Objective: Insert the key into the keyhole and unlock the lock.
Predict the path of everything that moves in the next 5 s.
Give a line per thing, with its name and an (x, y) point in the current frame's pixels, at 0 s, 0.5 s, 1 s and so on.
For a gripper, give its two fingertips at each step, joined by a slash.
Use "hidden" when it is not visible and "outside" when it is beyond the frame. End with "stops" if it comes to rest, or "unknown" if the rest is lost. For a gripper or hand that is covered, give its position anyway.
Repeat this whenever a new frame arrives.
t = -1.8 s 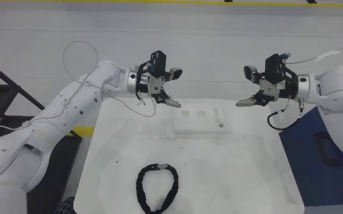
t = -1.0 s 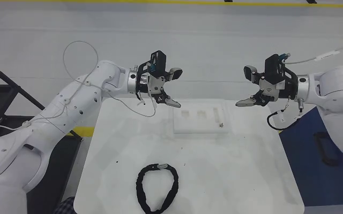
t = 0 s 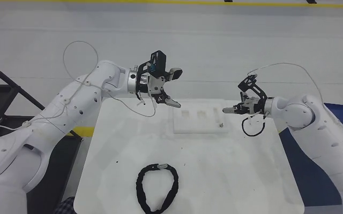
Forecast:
silver key: (221, 125) (221, 125) hidden hidden hidden hidden hidden hidden hidden (218, 118) (222, 113)
robot's right gripper: (223, 112)/(239, 97) (215, 116)/(234, 111) (209, 125)/(228, 124) (208, 124)/(225, 126) (206, 123)/(227, 125) (209, 125)/(229, 127) (215, 125)/(226, 126) (217, 126)/(222, 127) (219, 126)/(219, 126) (217, 121)/(217, 121) (221, 115)/(221, 115)

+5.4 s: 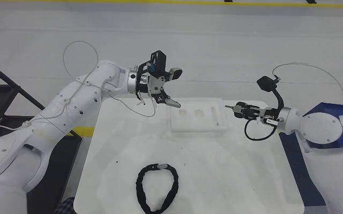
black chain lock: (157, 189) (157, 189) (157, 189) (157, 189) (157, 189) (157, 189) (157, 189) (157, 189) (157, 189) (159, 187) (167, 174)
robot's left gripper: (182, 71)/(180, 108) (183, 76)/(181, 112) (182, 114)/(175, 148) (174, 133)/(166, 165) (171, 138)/(163, 169) (172, 138)/(163, 169) (162, 143)/(158, 175) (160, 150)/(156, 182) (163, 154)/(160, 179) (164, 163)/(164, 164) (171, 152)/(171, 154)

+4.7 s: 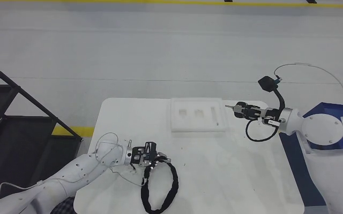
silver key: (232, 108) (227, 117) (221, 125) (217, 130) (217, 132) (216, 135) (215, 133) (214, 131) stops
black chain lock: (160, 186) (171, 165) (182, 150) (189, 145) (190, 142) (190, 138) (195, 137) (197, 137) (197, 136) (196, 136) (194, 137)
robot's left gripper: (167, 159)/(167, 161) (176, 148)/(176, 149) (188, 136)/(188, 138) (199, 130)/(198, 132) (198, 130)/(198, 131) (197, 128)/(197, 130) (203, 128)/(203, 129) (204, 126)/(204, 127) (204, 125)/(204, 126) (204, 125)/(204, 126) (204, 128)/(204, 129)
robot's right gripper: (232, 109)/(233, 109) (228, 115)/(229, 115) (221, 127)/(222, 127) (219, 129)/(219, 129) (219, 129)/(219, 129) (217, 136)/(217, 136) (214, 136)/(215, 136) (215, 132)/(216, 132) stops

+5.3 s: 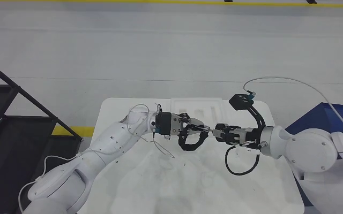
silver key: (212, 131) (210, 131) (211, 129) (212, 125) (213, 122) (213, 119) (213, 119) (214, 123) (214, 127) stops
black chain lock: (193, 137) (194, 139) (194, 139) (193, 138) (191, 138) (190, 137) (190, 137) (191, 140) (190, 143) stops
robot's left gripper: (204, 126)/(204, 128) (205, 129)/(205, 131) (204, 126)/(204, 127) (203, 118)/(203, 119) (198, 118)/(198, 119) (200, 119)/(200, 120) (201, 118)/(201, 119) (203, 124)/(203, 125) (203, 126)/(203, 127) stops
robot's right gripper: (212, 132)/(213, 132) (211, 132)/(211, 132) (205, 131)/(218, 127) (216, 140)/(229, 115) (214, 145)/(228, 116) (208, 153)/(221, 114) (204, 156)/(216, 118) (211, 149)/(223, 108) (212, 136)/(216, 120) (214, 129)/(214, 128) (212, 130)/(212, 129)

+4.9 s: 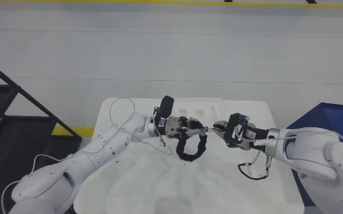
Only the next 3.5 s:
silver key: (213, 128) (213, 128) (212, 138) (209, 154) (207, 168) (206, 175) stops
black chain lock: (191, 144) (190, 146) (190, 149) (189, 152) (188, 156) (187, 158) stops
robot's left gripper: (203, 127)/(203, 128) (203, 130)/(203, 131) (198, 134)/(198, 135) (196, 150)/(196, 151) (196, 165)/(196, 170) (197, 125)/(193, 156) (190, 74)/(190, 108) (188, 61)/(189, 95)
robot's right gripper: (212, 129)/(212, 129) (212, 129)/(212, 128) (216, 135)/(224, 117) (223, 138)/(235, 110) (223, 139)/(235, 110) (226, 130)/(236, 101) (234, 106)/(243, 75) (234, 99)/(242, 70)

